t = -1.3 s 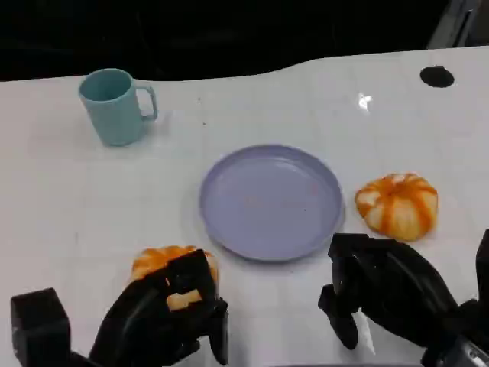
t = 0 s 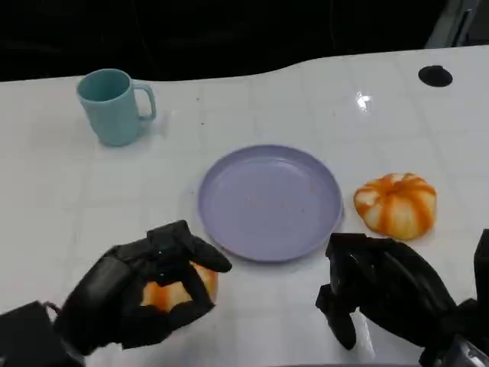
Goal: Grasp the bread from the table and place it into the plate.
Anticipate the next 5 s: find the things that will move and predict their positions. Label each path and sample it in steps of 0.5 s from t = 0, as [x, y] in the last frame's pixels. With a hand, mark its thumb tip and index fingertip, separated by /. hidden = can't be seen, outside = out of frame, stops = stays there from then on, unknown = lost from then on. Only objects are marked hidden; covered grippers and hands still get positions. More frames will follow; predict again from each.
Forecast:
orange-striped round bread: [173, 284] [173, 284] [175, 284] [178, 281] [172, 269] [157, 239] [187, 195] [231, 175] [246, 188] [253, 204] [251, 216]
left robot hand: [212, 306]/[229, 267] [182, 328]/[211, 231] [165, 336]/[197, 238] [165, 324]/[191, 249] [159, 302]/[179, 245] [144, 271]/[159, 216] [173, 228]/[188, 172] [214, 206]/[233, 151] [226, 214]/[256, 162] [232, 222]/[268, 162] [236, 221]/[262, 147]
right robot hand: [349, 346]/[342, 307] [349, 348]/[342, 309] [350, 352]/[343, 313] [350, 354]/[343, 314] [351, 354]/[343, 315] [351, 355]/[344, 315] [351, 355]/[344, 315] [353, 355]/[345, 316] [353, 358]/[346, 318] stops

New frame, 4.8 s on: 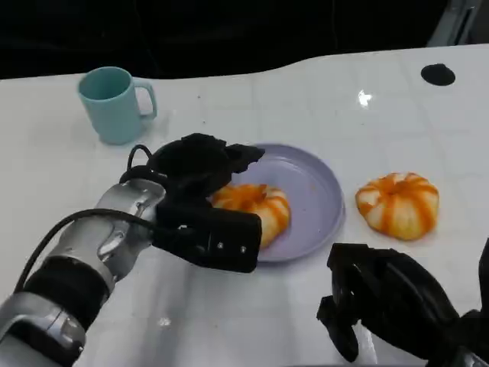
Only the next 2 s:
left robot hand: [229, 226]/[264, 151] [247, 215]/[259, 141] [218, 280]/[219, 237] [211, 335]/[201, 284] [223, 347]/[211, 294]
right robot hand: [351, 359]/[344, 320] [351, 357]/[343, 317] [349, 354]/[342, 314] [351, 351]/[343, 312] [355, 348]/[347, 309]

